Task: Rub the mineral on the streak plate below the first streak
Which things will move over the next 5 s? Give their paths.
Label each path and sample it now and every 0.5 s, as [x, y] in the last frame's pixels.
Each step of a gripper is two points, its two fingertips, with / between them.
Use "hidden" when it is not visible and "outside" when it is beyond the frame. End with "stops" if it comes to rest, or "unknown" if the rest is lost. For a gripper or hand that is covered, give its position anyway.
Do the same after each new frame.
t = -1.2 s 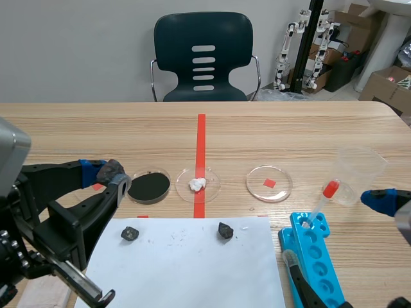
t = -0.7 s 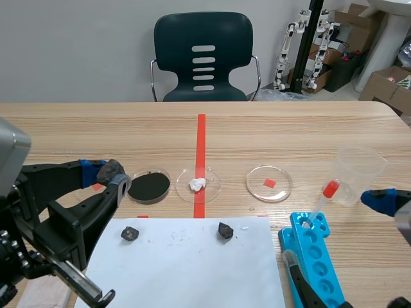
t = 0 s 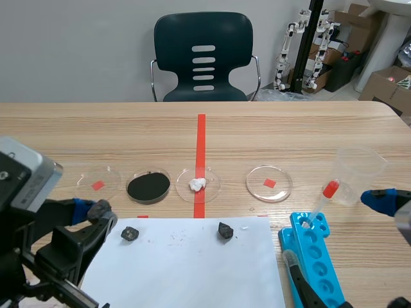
robot's left gripper: [94, 213]/[105, 219] [55, 270]/[66, 271] [31, 301]/[43, 301] outside outside outside outside outside outside outside outside

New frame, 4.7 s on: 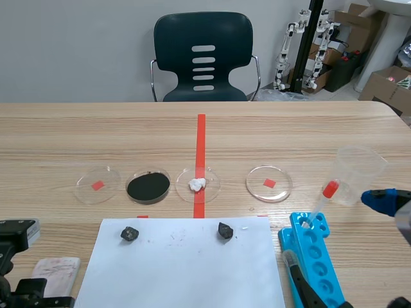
dark grey mineral: hidden hidden hidden hidden hidden hidden hidden [121, 192] [122, 197] [122, 203] [123, 207]
robot's left gripper: outside outside outside outside outside outside/[16, 307] [55, 211]/[66, 213] [120, 181]/[130, 188] [122, 206]/[131, 214] stops

